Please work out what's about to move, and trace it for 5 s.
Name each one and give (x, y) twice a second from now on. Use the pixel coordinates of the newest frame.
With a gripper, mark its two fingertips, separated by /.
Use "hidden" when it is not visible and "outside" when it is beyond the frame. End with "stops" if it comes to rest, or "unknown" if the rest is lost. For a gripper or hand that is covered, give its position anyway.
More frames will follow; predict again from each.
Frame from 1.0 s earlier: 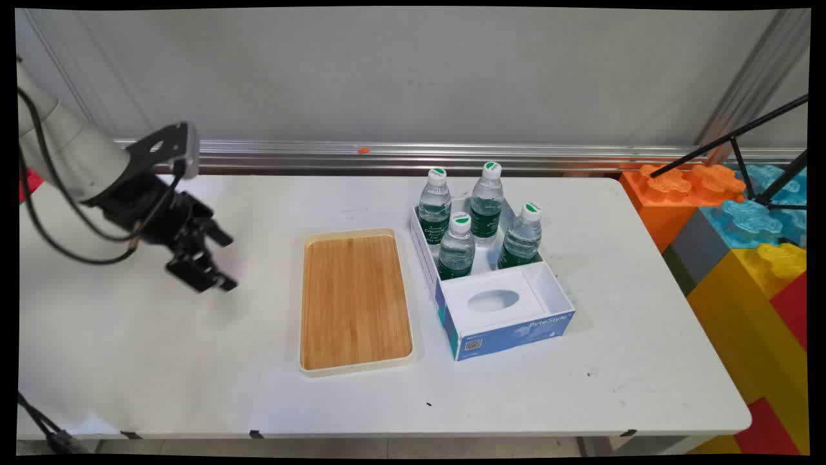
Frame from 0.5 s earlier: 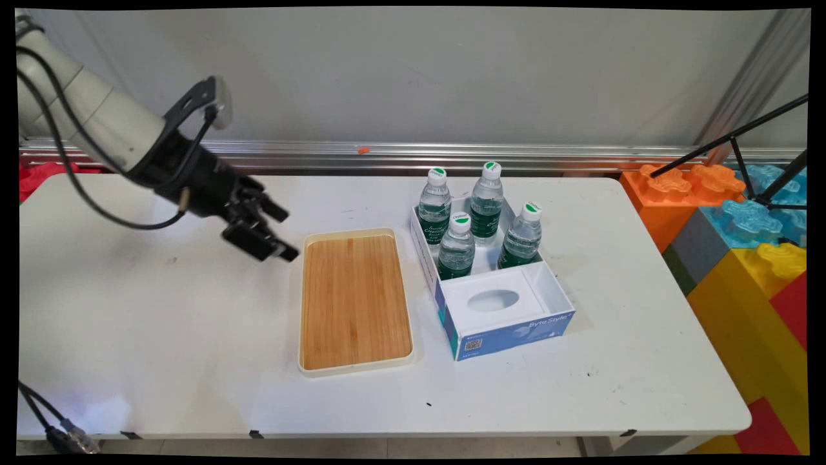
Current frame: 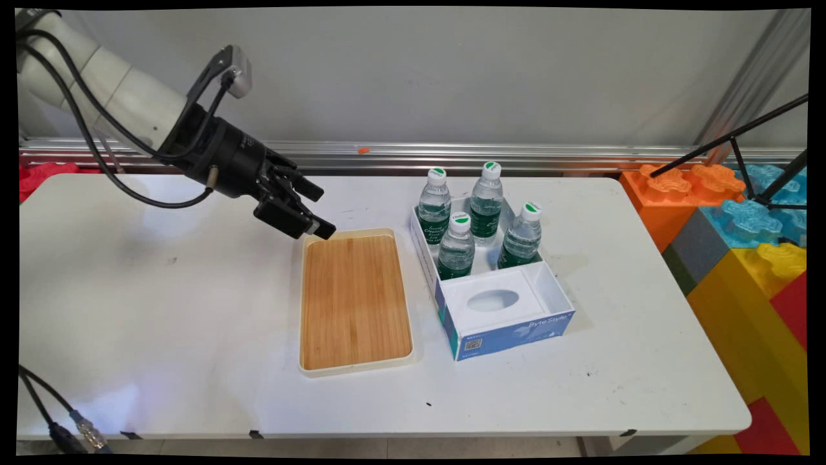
clear water bottle with green label: (456, 256) (456, 256) (456, 256) (456, 256) (456, 256) (456, 256) (456, 256) (456, 256) (458, 256) (457, 251) (455, 229)
black robot gripper: (332, 232)/(320, 195) (352, 241)/(339, 202) (383, 248)/(370, 210) (418, 255)/(405, 215) (441, 260)/(427, 220) (455, 263)/(439, 223) (463, 265)/(448, 227) (468, 266)/(455, 232) (471, 261)/(462, 240) (472, 257)/(462, 235) (470, 231)/(460, 211)

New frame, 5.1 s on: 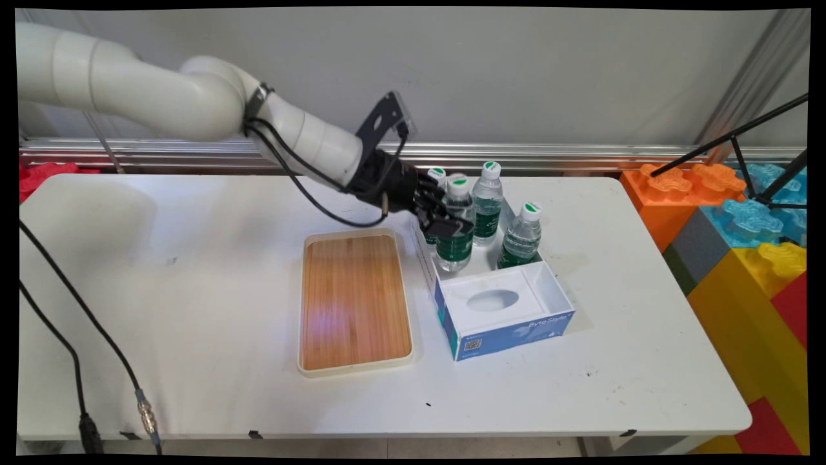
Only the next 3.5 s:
clear water bottle with green label: (454, 226) (448, 203) (416, 192) (377, 232) (373, 268) (378, 300) (383, 306) (381, 310)
black robot gripper: (470, 227)/(460, 208) (465, 204)/(455, 184) (433, 192)/(424, 173) (389, 233)/(385, 212) (385, 271)/(380, 246) (389, 305)/(384, 278) (394, 314)/(388, 287) (392, 320)/(387, 283)

